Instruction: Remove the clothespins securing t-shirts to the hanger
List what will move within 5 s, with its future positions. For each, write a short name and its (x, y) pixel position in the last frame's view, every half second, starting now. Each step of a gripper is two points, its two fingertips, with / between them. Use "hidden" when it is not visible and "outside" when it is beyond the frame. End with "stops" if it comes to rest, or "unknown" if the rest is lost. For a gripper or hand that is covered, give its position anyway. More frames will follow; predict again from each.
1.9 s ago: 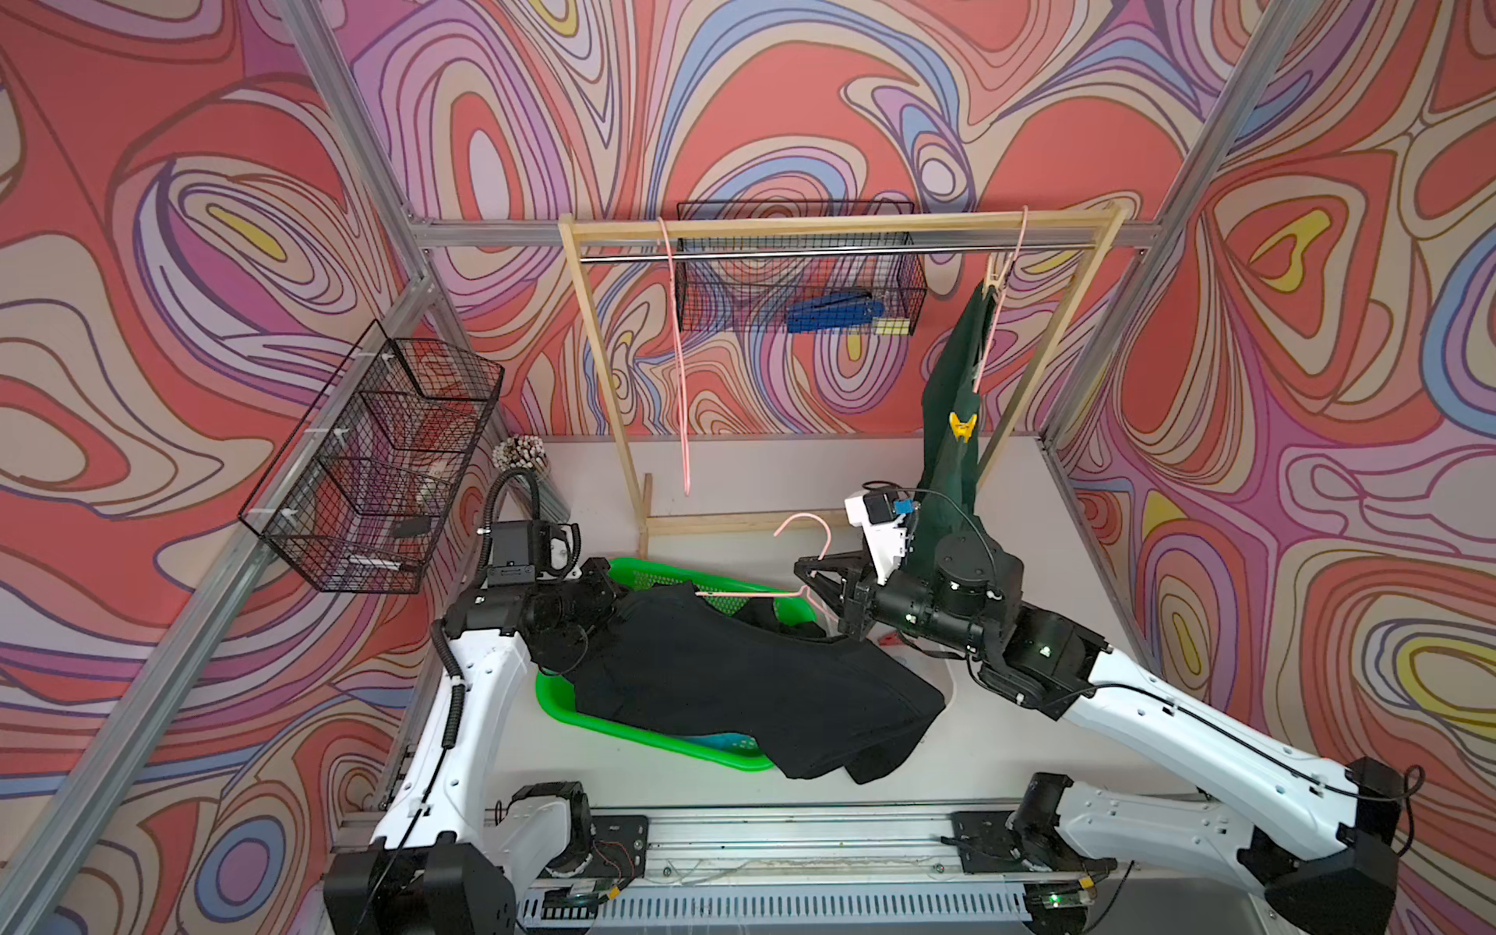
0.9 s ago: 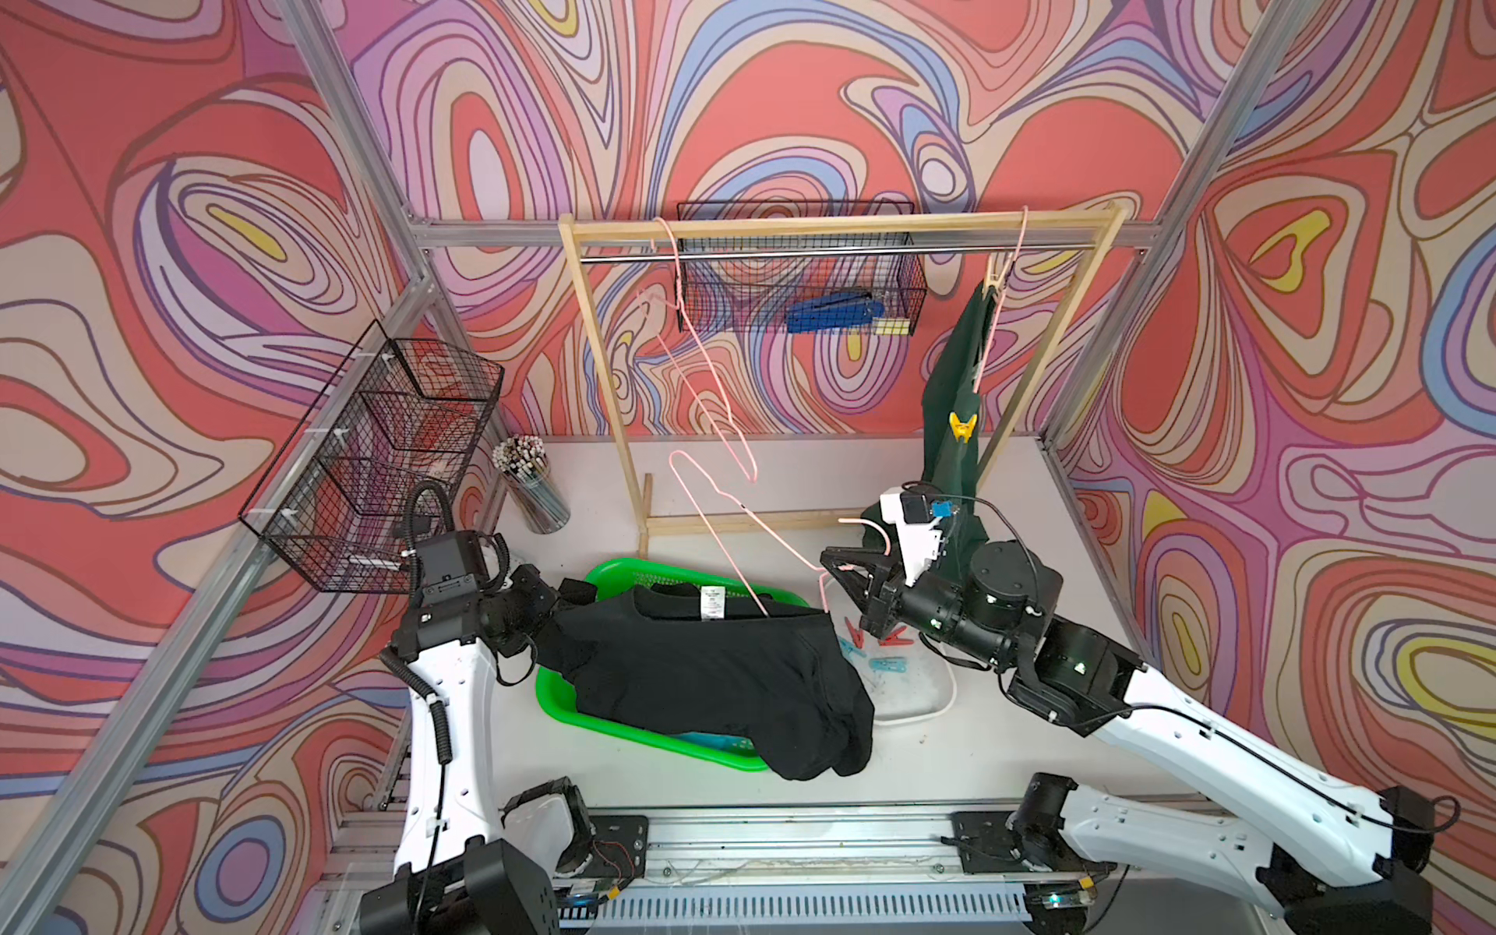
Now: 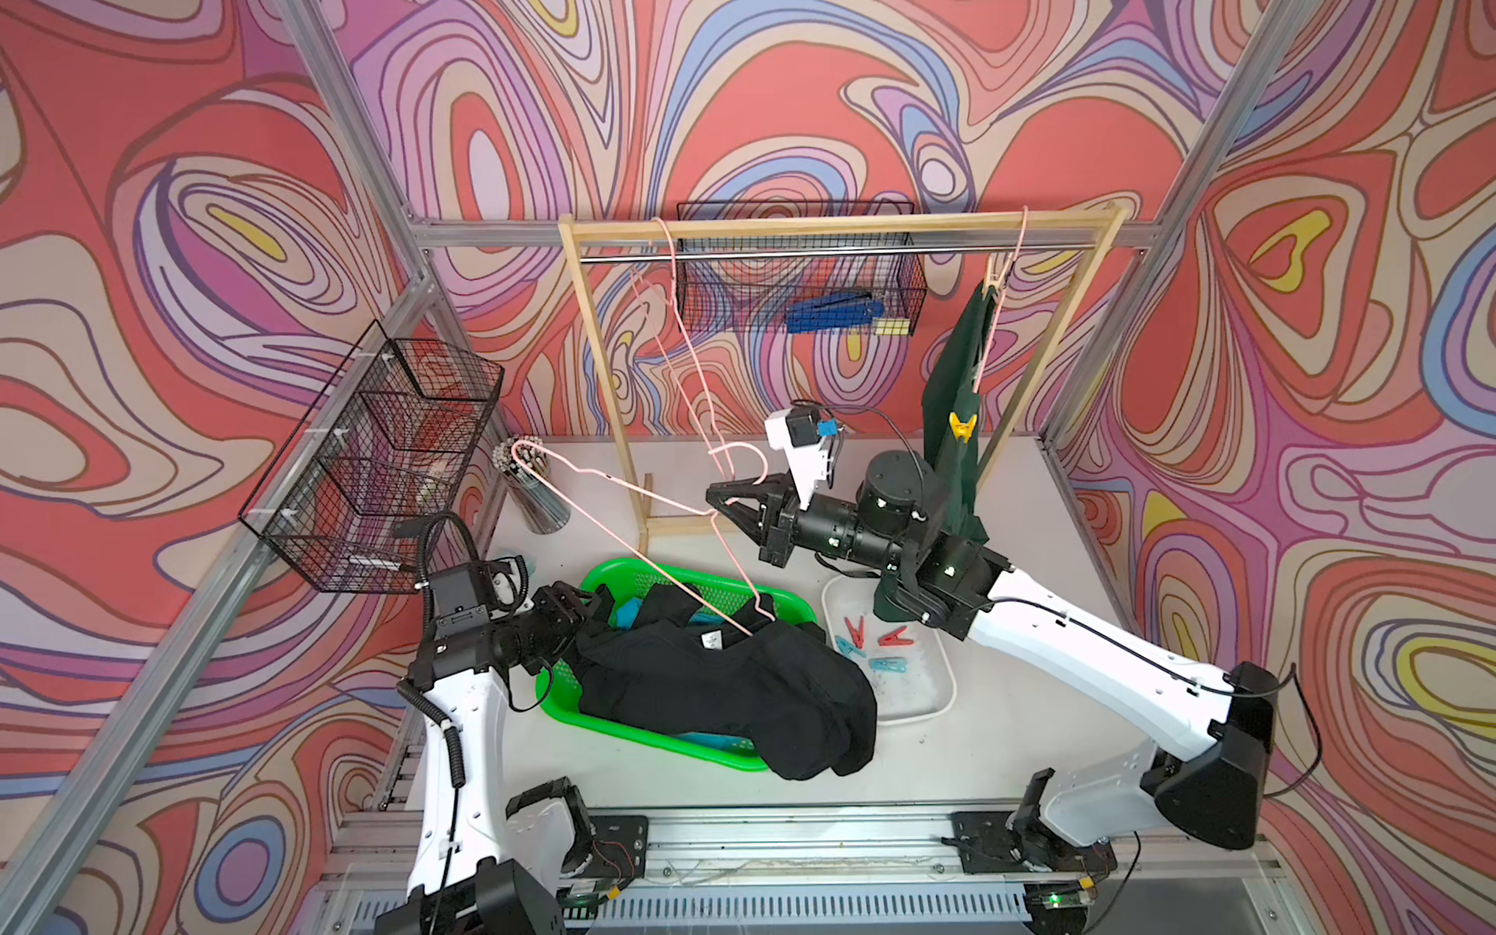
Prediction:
pink hanger: (664, 519) (669, 498) (748, 484) (796, 515) (834, 540) (833, 544) (828, 548) (818, 555) (805, 560) (802, 558) (812, 515)
robot's left gripper: (578, 626)/(598, 598) (583, 632)/(611, 596) (618, 632)/(660, 601) (695, 624)/(736, 613) (755, 631)/(778, 629) (770, 627)/(772, 627) (689, 593)/(691, 593) (642, 610)/(644, 610) (624, 625)/(654, 620) (615, 600)/(674, 591) (665, 599)/(713, 598)
robot's right gripper: (708, 493)/(710, 491) (717, 472)/(719, 469) (802, 466)/(804, 463) (829, 505)/(832, 503) (876, 521)/(879, 519) (873, 526)/(876, 525) (856, 527)/(859, 526) (836, 520)/(839, 519) (821, 525)/(825, 523) (813, 521)/(816, 520) (836, 496)/(839, 496)

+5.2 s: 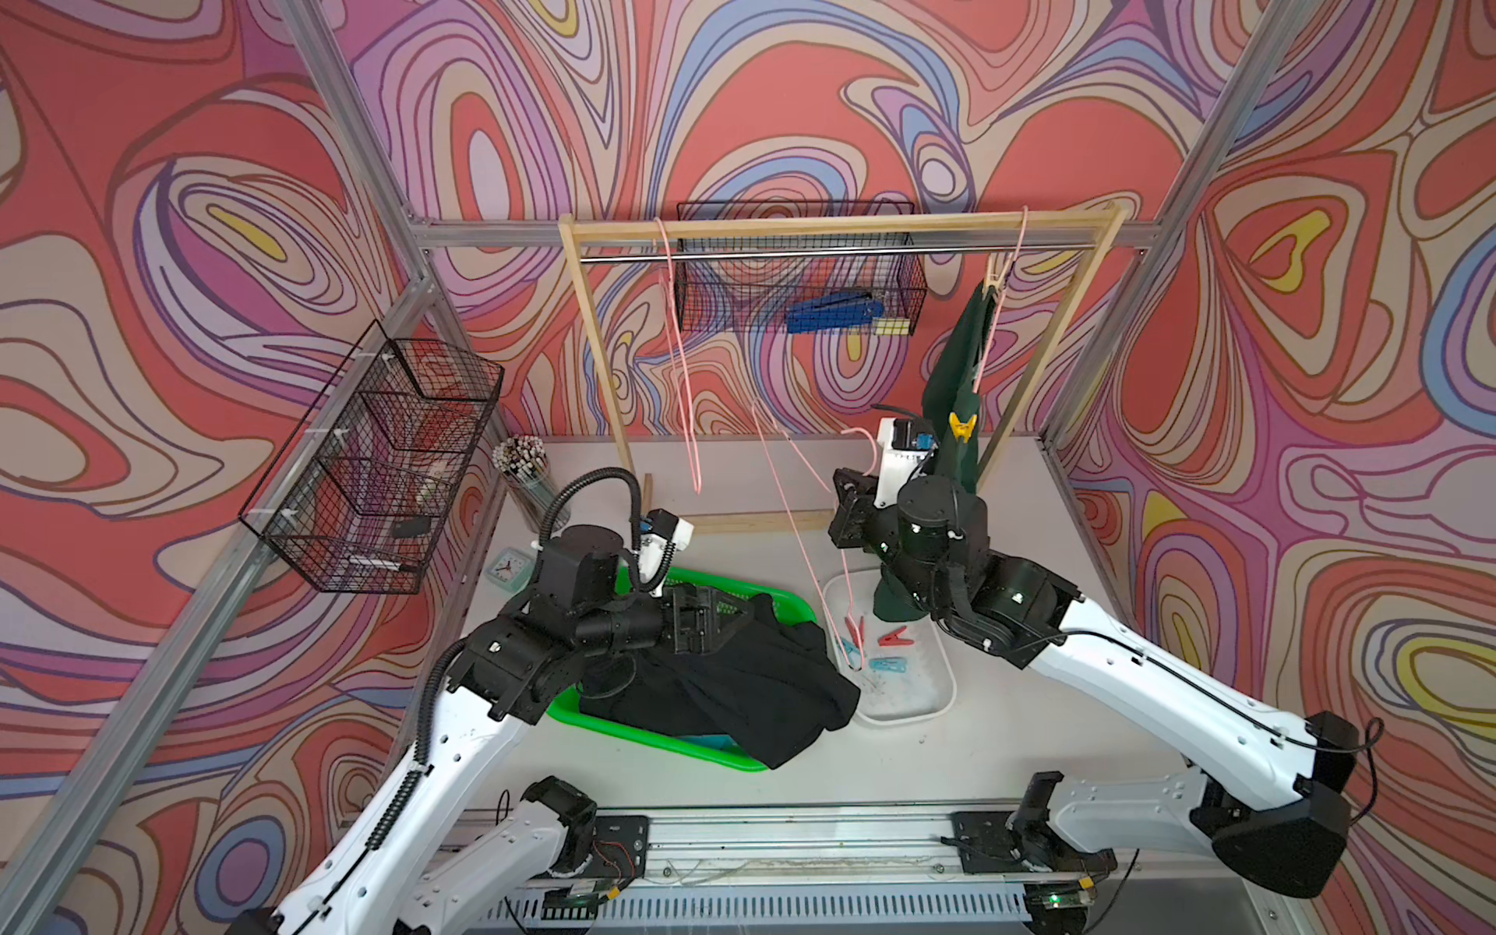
pink hanger: (816, 498) (818, 486) (818, 482) (818, 481) (816, 477) (810, 461) (797, 410) (768, 363) (742, 348) (716, 333) (719, 335)
robot's left gripper: (708, 608)/(753, 612) (784, 627)/(827, 643) (823, 631)/(868, 645) (842, 623)/(874, 629) (866, 630)/(868, 630) (861, 625)/(863, 625) (868, 566)/(870, 566) (858, 493)/(860, 492) (857, 445)/(859, 444) (829, 419)/(830, 418) (820, 452)/(835, 440)
robot's right gripper: (837, 473)/(841, 473) (840, 460)/(844, 461) (841, 458)/(844, 458) (843, 456)/(846, 456) (845, 454)/(849, 455) (850, 472)/(902, 474) (872, 497)/(937, 497) (867, 514)/(935, 507) (864, 521)/(932, 509) stops

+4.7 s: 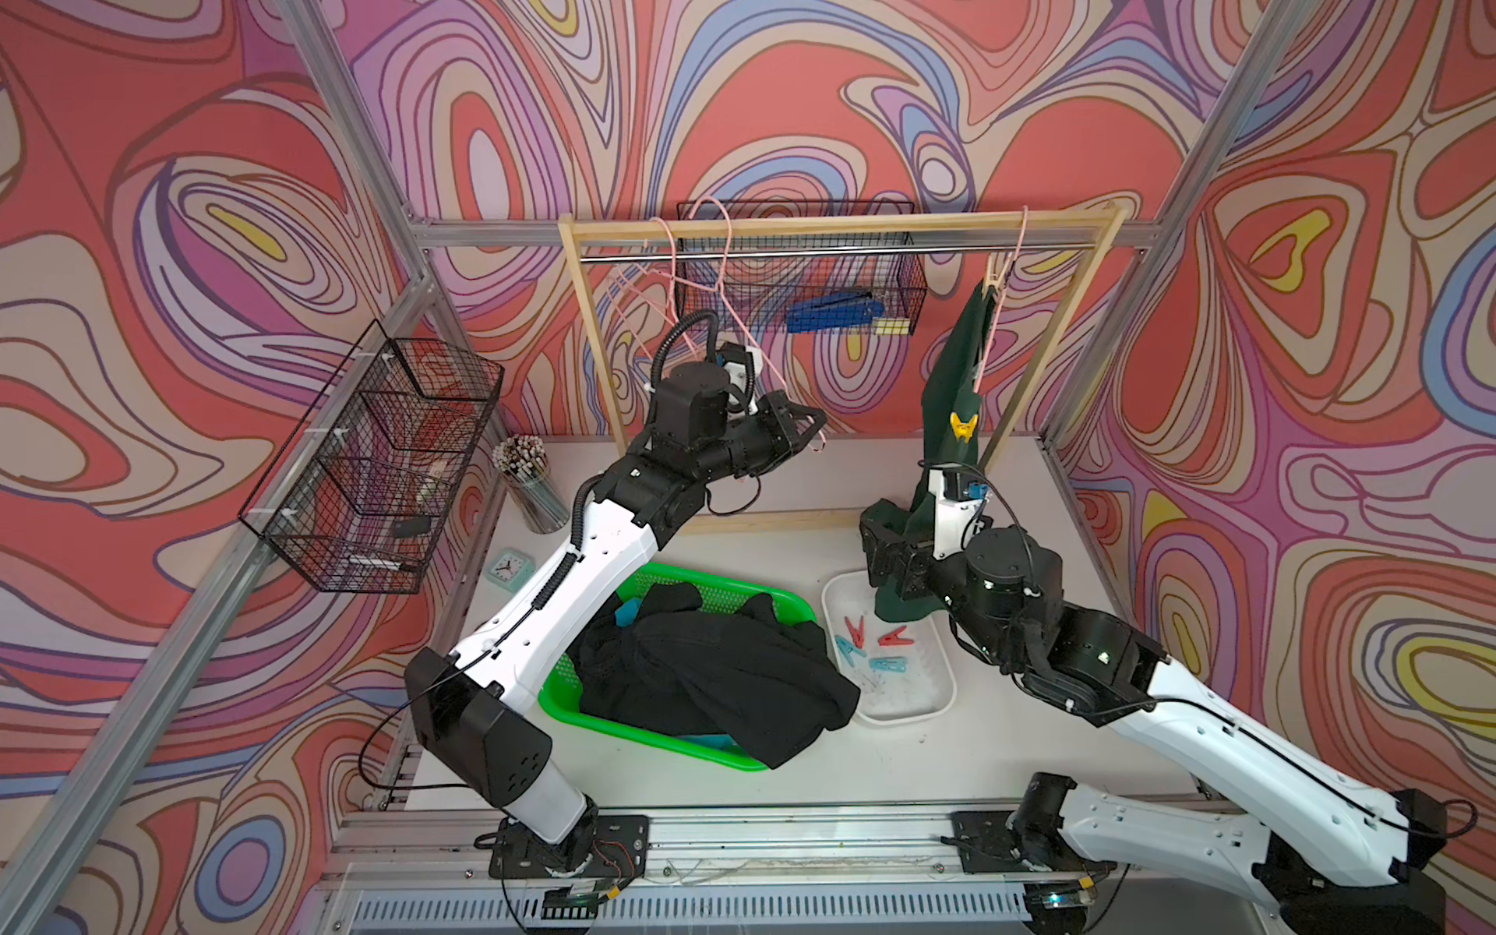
pink hanger: (711, 330) (723, 338) (728, 345) stops
beige clothespin: (996, 273) (996, 273) (996, 273) (996, 273) (996, 273) (996, 273) (996, 273) (996, 273) (996, 273) (990, 273) (953, 269)
robot's left gripper: (825, 419)/(827, 418) (808, 458)/(834, 439) (804, 465)/(839, 446) (767, 515)/(809, 506) (775, 580)/(823, 583) (762, 602)/(810, 616) (733, 623)/(783, 640) (727, 626)/(778, 643) (704, 630)/(757, 637) (716, 663)/(762, 652) (731, 665)/(768, 642)
robot's right gripper: (863, 522)/(931, 511) (857, 524)/(926, 512) (860, 525)/(928, 513) (844, 525)/(911, 513) (828, 519)/(895, 509) (827, 469)/(894, 466) (898, 405)/(971, 412) (912, 440)/(987, 445) (935, 463)/(988, 466) (944, 455)/(968, 456) (962, 444)/(966, 444)

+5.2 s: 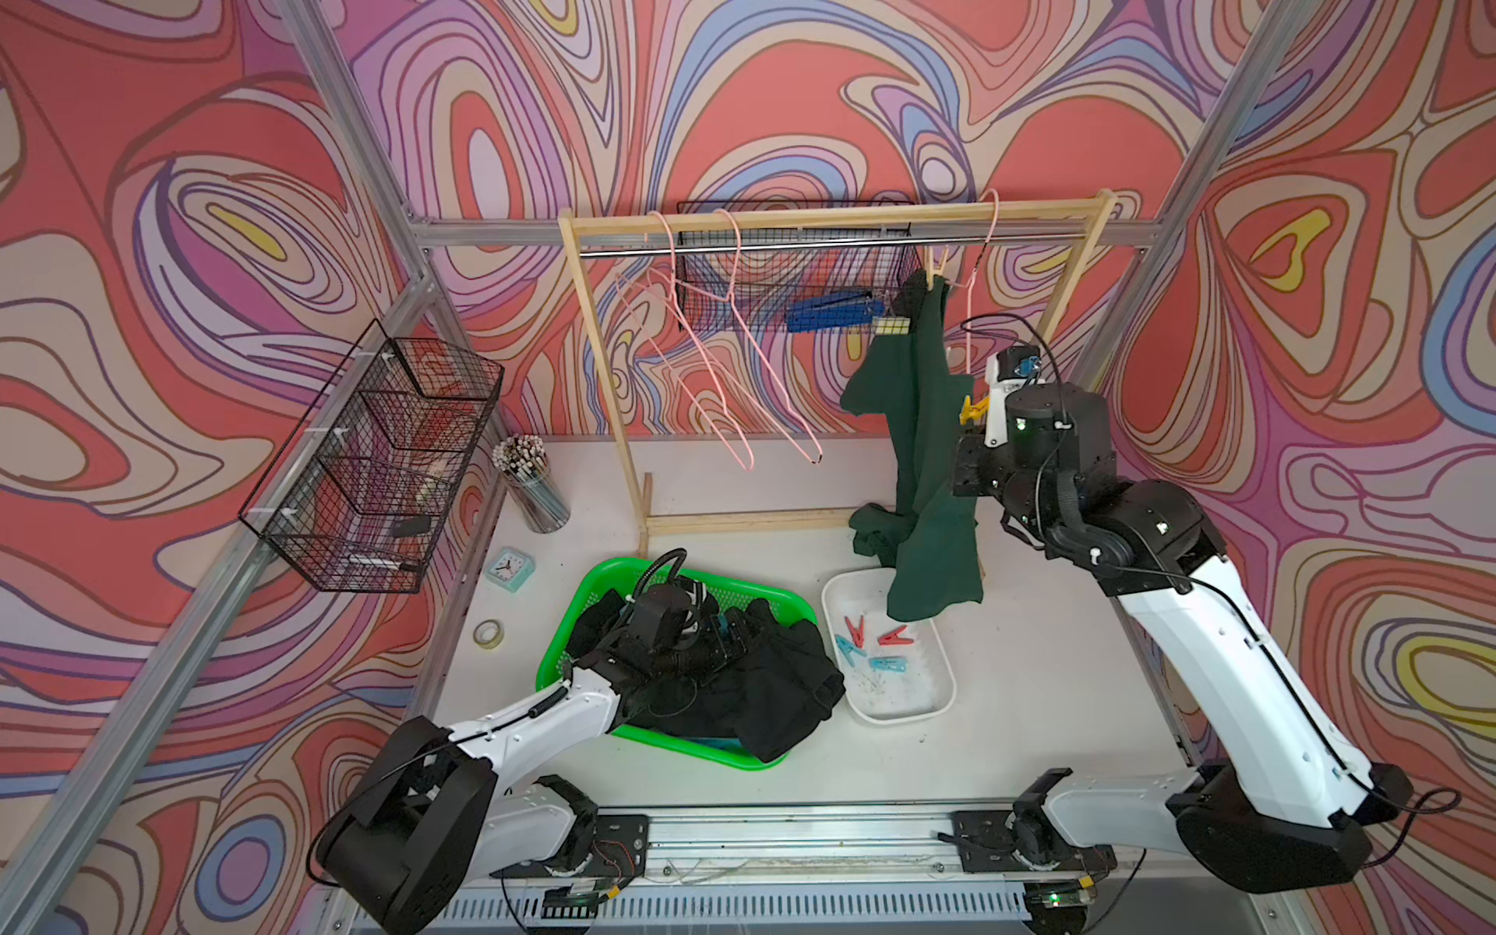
green t-shirt: (923, 449) (944, 444) (979, 439) (1005, 458) (989, 477) (991, 467) (963, 439) (977, 423) (954, 404) (922, 383) (861, 346)
pink hanger: (963, 327) (984, 295) (1040, 285) (1059, 290) (1031, 330) (1024, 297) (993, 252) (1019, 217) (1009, 182) (983, 146) (910, 98)
yellow clothespin: (975, 411) (1014, 365) (1075, 365) (1115, 383) (1096, 416) (1120, 407) (1115, 355) (1171, 351) (1192, 330) (1192, 303) (1130, 251)
beige clothespin: (930, 266) (944, 262) (993, 255) (991, 257) (961, 295) (928, 264) (886, 238) (881, 187) (841, 135) (789, 87) (703, 46)
robot's left gripper: (733, 658)/(768, 632) (744, 644)/(779, 615) (752, 619)/(788, 589) (749, 597)/(790, 569) (740, 587)/(788, 567) (744, 593)/(794, 581) (745, 593)/(795, 581) (742, 590)/(792, 579) (737, 594)/(788, 583) (703, 600)/(758, 590) (654, 621)/(714, 609)
robot's right gripper: (963, 433)/(968, 433) (1005, 389)/(1010, 389) (1064, 391)/(1069, 391) (1097, 411)/(1103, 411) (1083, 443)/(1088, 442) (1097, 433)/(1102, 432) (1098, 385)/(1102, 383) (1141, 379)/(1145, 378) (1151, 368)/(1154, 365) (1161, 337)/(1163, 334) (1069, 292)/(1070, 290)

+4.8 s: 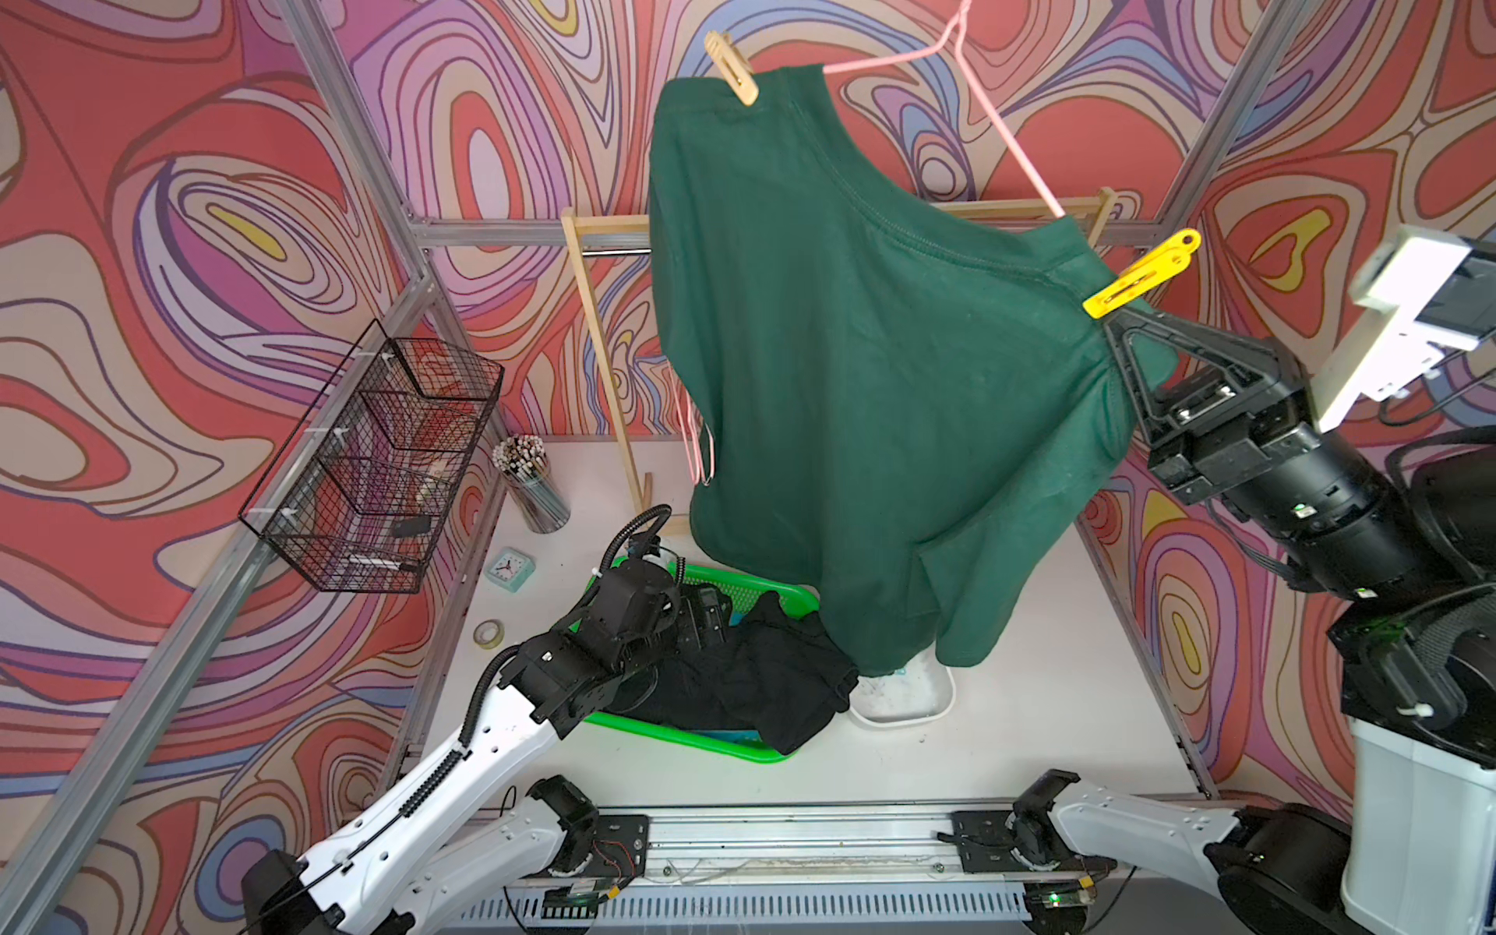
pink hanger: (678, 358) (664, 358) (642, 358) hidden hidden (689, 351) (688, 352) (676, 353) (680, 353) (686, 353) (692, 350)
green t-shirt: (884, 369) (827, 311) (790, 300) (748, 425) (732, 488) (716, 549) (711, 583) (709, 619) (708, 634) stops
pink hanger: (930, 122) (879, 63) (857, 48) (760, 192) (716, 300) (676, 407) (665, 463) (649, 515) (645, 539) stops
yellow clothespin: (1141, 273) (1115, 217) (1115, 213) (982, 304) (907, 371) (845, 444) (828, 487) (803, 534) (794, 555) (791, 564) (788, 566)
beige clothespin: (732, 68) (659, 14) (611, 1) (554, 173) (548, 303) (540, 437) (541, 497) (535, 561) hidden hidden hidden
robot's left gripper: (671, 613)/(730, 603) (647, 624)/(708, 612) (646, 626)/(706, 613) (634, 639)/(693, 627) (597, 662)/(657, 641) (570, 645)/(632, 618) (568, 623)/(630, 592) (566, 602)/(627, 573) (592, 567)/(650, 544) (607, 533)/(662, 516) (615, 506)/(654, 494)
robot's right gripper: (1107, 311)/(1108, 309) (1083, 259)/(1083, 257) (1084, 252)/(1084, 249) (967, 340)/(967, 337) (885, 392)/(885, 390) (845, 471)/(845, 469) (830, 511)/(830, 508) (805, 555)/(805, 553) (800, 582)/(801, 579) stops

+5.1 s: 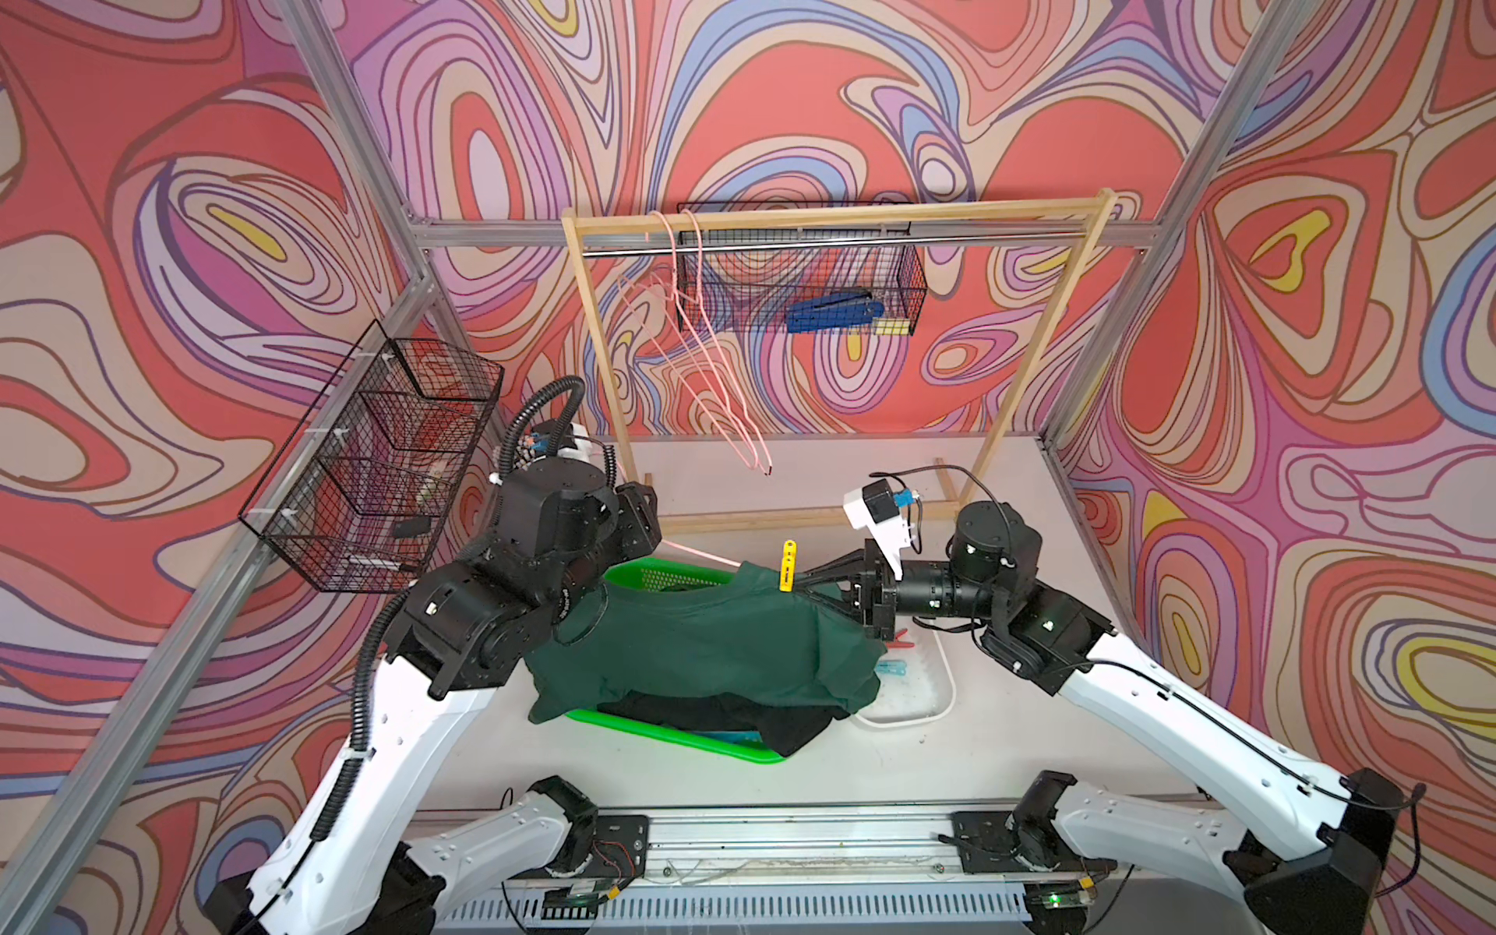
pink hanger: (645, 549) (645, 556) (643, 582) (643, 589) (643, 591) (643, 591) (643, 591) (643, 591) (643, 591) (648, 595) (654, 598)
yellow clothespin: (788, 566) (783, 566) (776, 598) (774, 608) (768, 606) (767, 605) (763, 598) (799, 566) (870, 584) hidden hidden
robot's left gripper: (618, 505)/(655, 492) (643, 514)/(645, 513) (638, 542)/(641, 542) (640, 549)/(643, 549) (632, 549)/(635, 548) (632, 551)/(635, 550) (633, 554)/(636, 553) (635, 554)/(638, 554) (636, 555)/(639, 554) (641, 556)/(644, 555) (660, 553)/(663, 553)
robot's right gripper: (794, 585)/(794, 583) (790, 586)/(791, 584) (786, 583)/(795, 554) (779, 592)/(792, 562) (760, 614)/(772, 584) (756, 609)/(766, 590) (755, 598)/(759, 591) (783, 552)/(791, 546) (850, 575)/(871, 569) (837, 593)/(878, 577) (761, 550)/(789, 521)

